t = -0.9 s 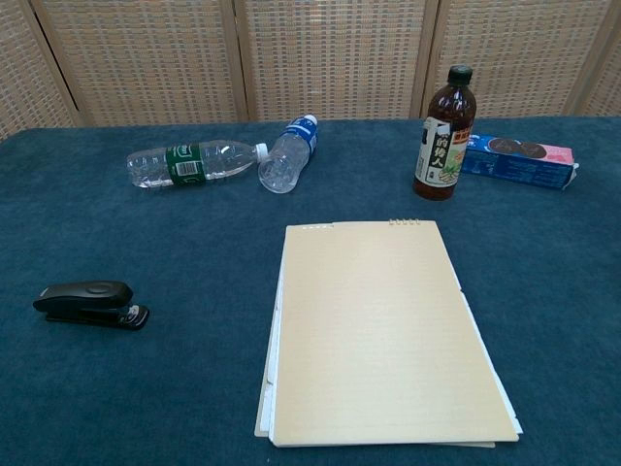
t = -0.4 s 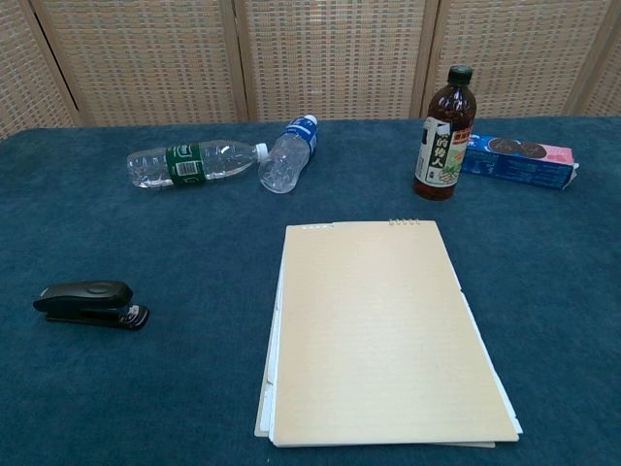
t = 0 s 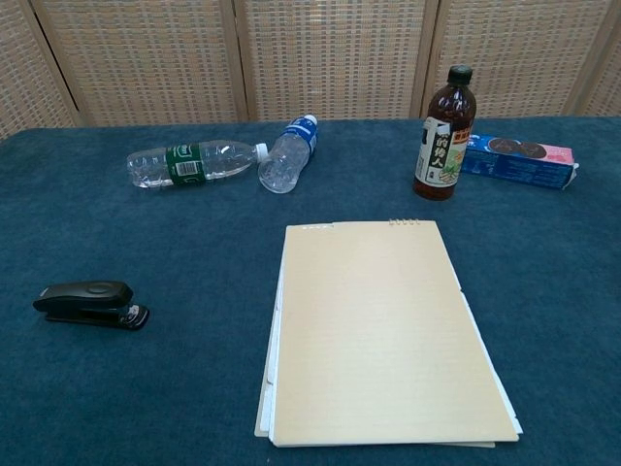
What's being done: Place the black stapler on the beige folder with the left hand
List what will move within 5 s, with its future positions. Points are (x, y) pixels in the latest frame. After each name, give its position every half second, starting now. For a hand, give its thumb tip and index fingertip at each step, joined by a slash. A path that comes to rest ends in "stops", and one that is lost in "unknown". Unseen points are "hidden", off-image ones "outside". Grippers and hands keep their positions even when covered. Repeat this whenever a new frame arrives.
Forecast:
black stapler: (91, 305) (91, 305) (91, 305) (91, 305) (91, 305) (100, 299) (130, 281) (211, 238) (315, 262) (358, 293) (373, 310)
left robot hand: outside outside (44, 286)/(60, 238) (55, 298)/(81, 254) (71, 312)/(96, 273) (98, 302)/(105, 277) (138, 283)/(139, 259) (222, 241)/(222, 216) (330, 268)/(329, 240) (371, 301)/(371, 272) (371, 310)/(394, 245)

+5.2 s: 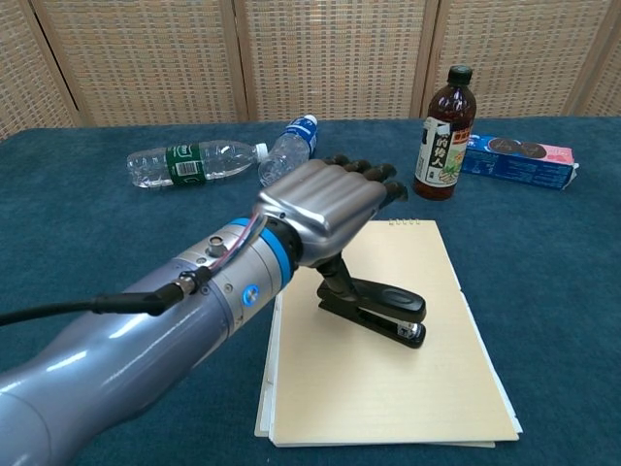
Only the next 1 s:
left robot hand: (357, 301)/(404, 200) (241, 238)/(276, 123) (6, 243)/(22, 114)

